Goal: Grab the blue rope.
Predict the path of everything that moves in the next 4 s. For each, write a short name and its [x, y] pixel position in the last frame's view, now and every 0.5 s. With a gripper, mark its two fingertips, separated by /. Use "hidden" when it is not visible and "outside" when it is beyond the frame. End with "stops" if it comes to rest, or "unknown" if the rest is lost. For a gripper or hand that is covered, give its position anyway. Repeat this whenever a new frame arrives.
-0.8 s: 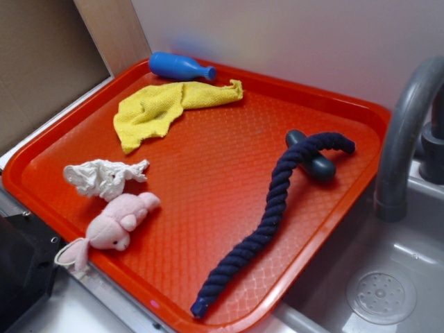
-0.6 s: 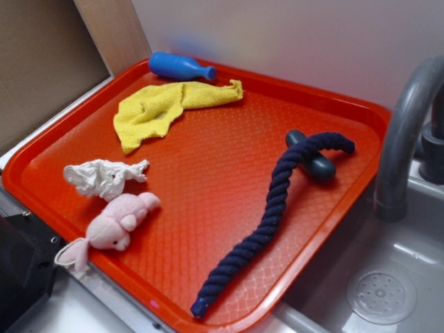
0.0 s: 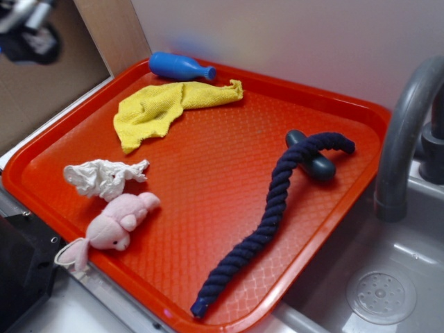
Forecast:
dark blue rope: [273, 210] [273, 210] [273, 210] [273, 210] [273, 210] [271, 209] [268, 208] [231, 156] [171, 69]
robot's right gripper: outside/[45, 52] [161, 107]/[218, 106] [248, 149]/[316, 152] [267, 154]/[335, 158] [264, 159]/[329, 165] [252, 173]/[315, 182] [267, 171]/[300, 176] [251, 131]/[284, 136] [176, 34]/[204, 37]

